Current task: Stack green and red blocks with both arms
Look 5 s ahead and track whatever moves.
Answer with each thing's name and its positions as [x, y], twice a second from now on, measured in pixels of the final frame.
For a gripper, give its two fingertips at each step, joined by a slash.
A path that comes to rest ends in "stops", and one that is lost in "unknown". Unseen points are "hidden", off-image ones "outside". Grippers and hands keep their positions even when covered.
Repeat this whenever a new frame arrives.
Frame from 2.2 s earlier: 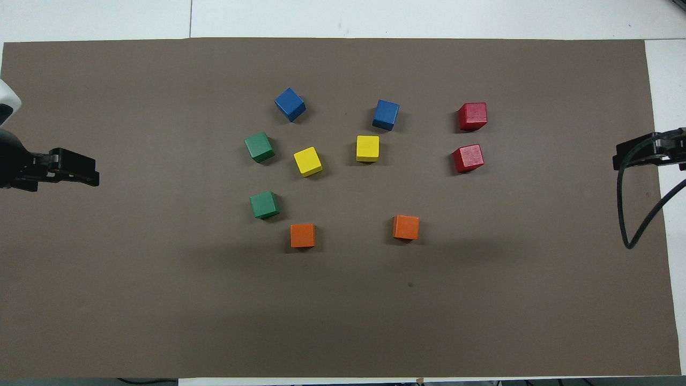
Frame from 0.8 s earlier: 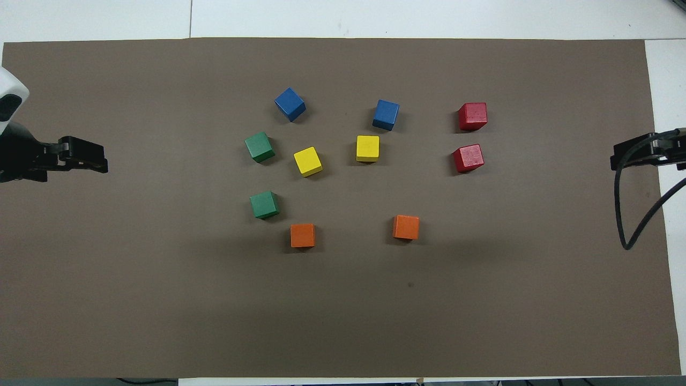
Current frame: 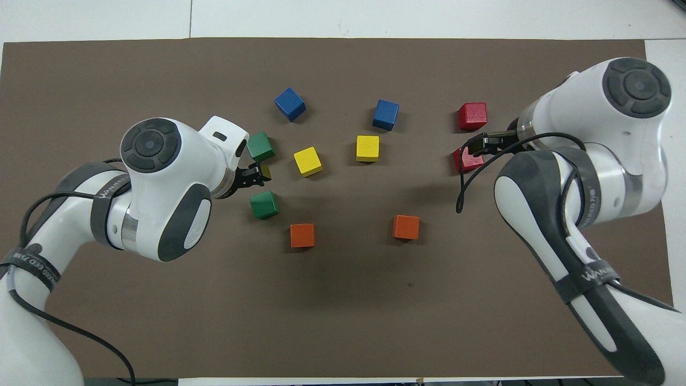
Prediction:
green block: [264, 205] [264, 205] [261, 204] [237, 196] [161, 177] [138, 171] [135, 168] [135, 167] hidden hidden [135, 167]
red block: [467, 158] [467, 158] [467, 158] [467, 158] [469, 157] [508, 144] [528, 137] [526, 136] hidden hidden hidden
robot's left gripper: [265, 181]/[227, 194] [280, 187]/[244, 201] [277, 192]/[247, 204] [241, 182]/[219, 190] [148, 164]/[125, 167] [147, 161]/[125, 163] [143, 162]/[121, 164] [148, 152]/[110, 156] [229, 127]/[191, 144] [257, 118]/[225, 140] [264, 124]/[233, 145]
robot's right gripper: [509, 146]/[467, 148] [497, 145]/[458, 147] [493, 155]/[455, 159] [489, 165]/[456, 170] [479, 168]/[459, 171] [528, 150]/[506, 153] [536, 148]/[515, 150] [547, 142]/[512, 143] [522, 120]/[481, 120] [505, 108]/[466, 109] [497, 107]/[459, 107]

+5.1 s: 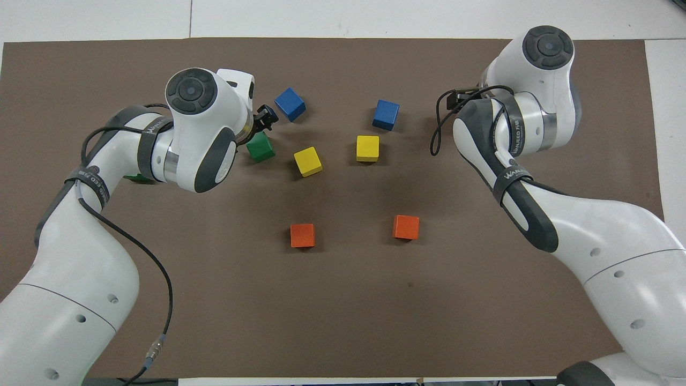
green block: [259, 147] [259, 147] [259, 149] [243, 149] [181, 146] [118, 161] stops
robot's left gripper: [265, 125]/[234, 146] [270, 130]/[239, 149] [269, 134]/[246, 148] [254, 135]/[235, 145] [163, 142]/[137, 147] [127, 156]/[102, 157] [126, 157]/[102, 156] [132, 157]/[109, 157] [133, 157]/[110, 157] [133, 157]/[110, 157] [141, 159]/[102, 158]
robot's right gripper: [495, 108]/[458, 108] [488, 112]/[461, 112] [487, 116]/[466, 116] [528, 106]/[504, 106] [547, 120]/[524, 123] [542, 122]/[520, 125] [544, 125]/[521, 128] [551, 128]/[515, 133] [563, 120]/[522, 126] [620, 133]/[569, 138] [663, 166]/[604, 171]

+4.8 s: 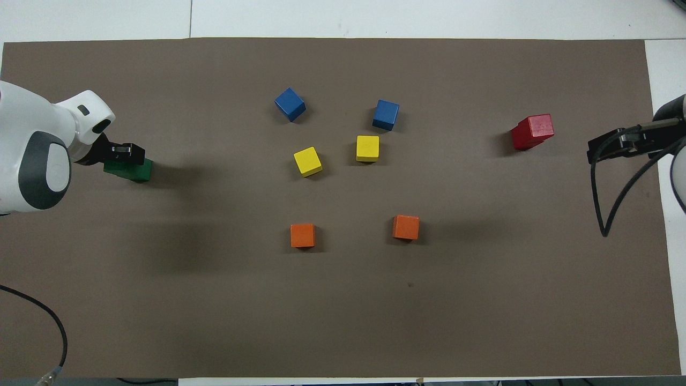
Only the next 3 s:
robot's left gripper: [139, 158]/[106, 158] [131, 158]/[89, 157] [90, 174]/[36, 172] [105, 180]/[52, 184] [102, 172]/[49, 176] [101, 174]/[48, 179] [90, 174]/[33, 178]
robot's right gripper: [651, 153]/[594, 159] [672, 170]/[611, 176] outside/[623, 185] stops

